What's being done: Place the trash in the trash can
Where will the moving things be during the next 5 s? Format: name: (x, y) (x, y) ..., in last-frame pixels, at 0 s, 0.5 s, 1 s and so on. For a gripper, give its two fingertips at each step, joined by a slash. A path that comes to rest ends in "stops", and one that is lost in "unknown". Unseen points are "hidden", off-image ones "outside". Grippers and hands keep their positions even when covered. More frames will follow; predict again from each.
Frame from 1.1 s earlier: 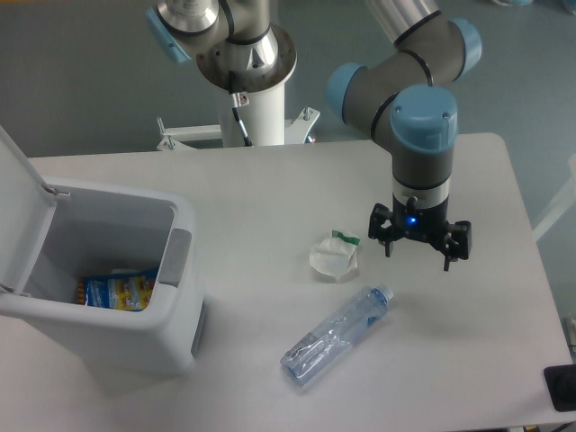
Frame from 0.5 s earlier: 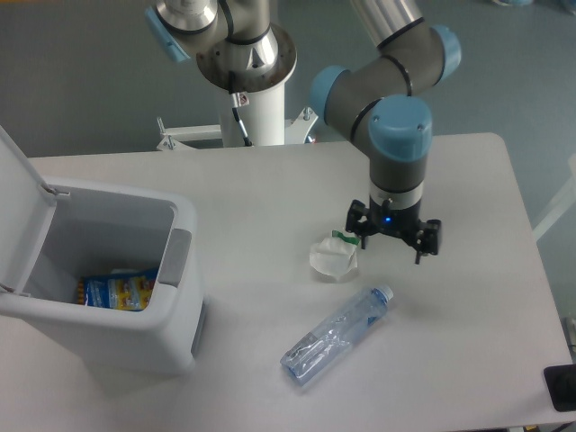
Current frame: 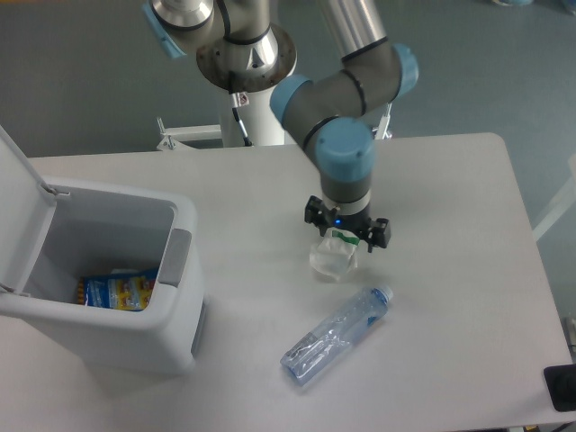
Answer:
crumpled white wrapper with green edge: (334, 256) (331, 257) (327, 261) (323, 262) (292, 264) (240, 264) (134, 254) (137, 300) stops
gripper: (372, 245)/(328, 231) (352, 250)/(312, 233) (341, 253)/(341, 253) (336, 249)/(336, 249) (306, 259)/(306, 259) (252, 253)/(252, 253) (151, 244)/(106, 223) (215, 274)/(147, 248) (345, 339)/(282, 326) (344, 368)/(287, 348) (339, 388)/(289, 367)

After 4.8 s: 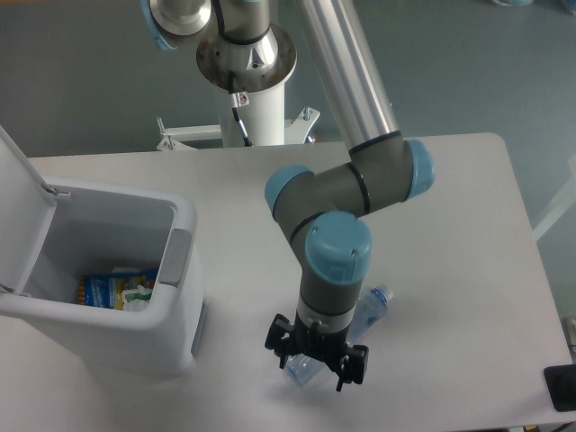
clear plastic bottle: (337, 336) (337, 336) (337, 336) (338, 349) (340, 369) (328, 370) (260, 307) (132, 263) (76, 244) (140, 272) (140, 274)
gripper: (337, 385)/(285, 365) (334, 382)/(287, 357) (326, 379)/(281, 354) (313, 380)/(292, 368) (318, 391)/(303, 385) (345, 413)/(324, 409) (267, 322)/(241, 305) (41, 252)/(17, 225) (44, 255)/outside (212, 275)/(148, 214) (430, 282)/(365, 254)

